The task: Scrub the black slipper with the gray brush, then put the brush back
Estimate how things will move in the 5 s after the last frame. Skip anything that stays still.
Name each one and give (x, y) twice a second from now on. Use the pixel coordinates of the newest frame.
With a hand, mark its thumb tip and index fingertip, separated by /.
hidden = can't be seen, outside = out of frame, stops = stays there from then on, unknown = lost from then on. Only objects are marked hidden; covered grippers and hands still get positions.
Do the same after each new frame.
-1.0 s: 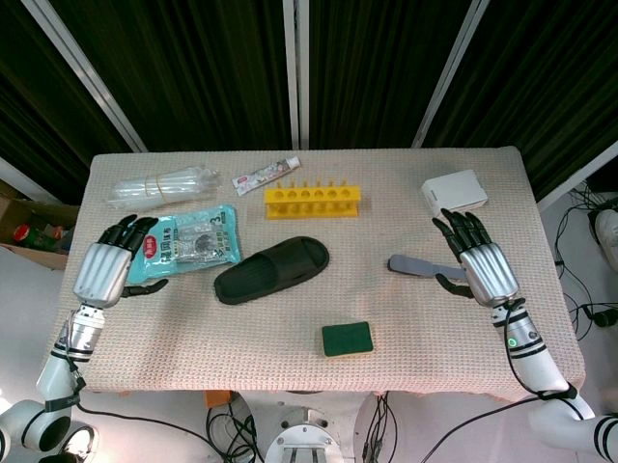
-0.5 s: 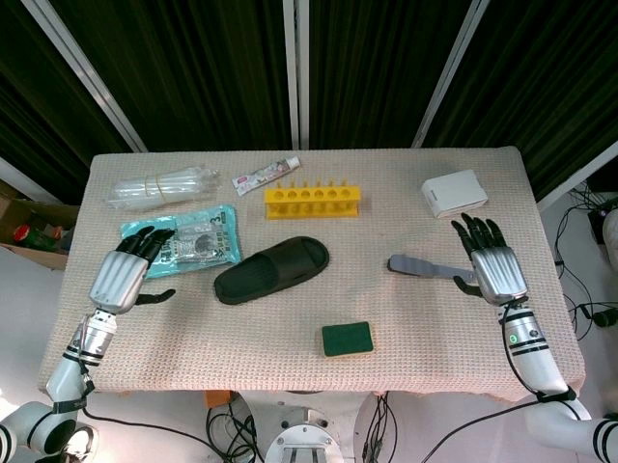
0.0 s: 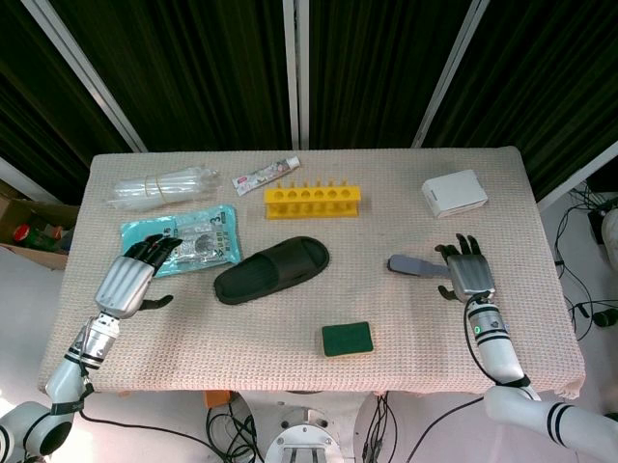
gray brush: (433, 269) (433, 269) (433, 269) (433, 269) (434, 265) (428, 254) (409, 245) (380, 235) (351, 247) (333, 255) (311, 259)
left robot hand: (173, 297)/(182, 241) (170, 297)/(179, 240) (168, 295)/(178, 239) (167, 296)/(177, 239) (167, 296)/(176, 240) (169, 298)/(179, 241) (181, 307)/(196, 252) (206, 313)/(219, 279) (218, 311)/(233, 290) stops
right robot hand: (439, 287)/(436, 248) (428, 281)/(425, 254) (424, 278)/(421, 257) (423, 277)/(421, 258) (425, 272)/(423, 254) (419, 262)/(417, 241) (401, 253)/(398, 233) (375, 245)/(369, 225) (346, 256)/(338, 236) (329, 265)/(319, 240) (310, 273)/(300, 246)

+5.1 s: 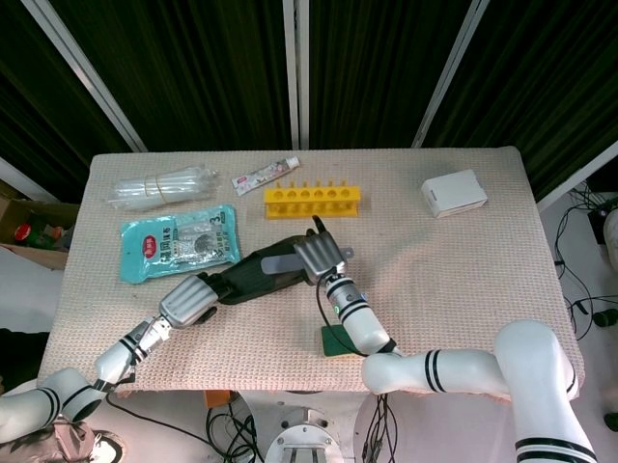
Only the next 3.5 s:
gray brush: (306, 259) (332, 251) (308, 260) (320, 258) (402, 256) (432, 275) (428, 279) (428, 280)
left robot hand: (216, 309)/(232, 289) (218, 308)/(234, 290) (217, 308)/(233, 289) (217, 306)/(232, 286) (208, 295)/(227, 259) (174, 269)/(181, 230) (177, 272)/(185, 233) (178, 273)/(185, 234)
right robot hand: (306, 274)/(296, 248) (327, 262)/(319, 237) (306, 274)/(298, 248) (321, 274)/(314, 246) (397, 266)/(391, 245) (425, 285)/(420, 265) (422, 288)/(415, 269) (422, 293)/(413, 269)

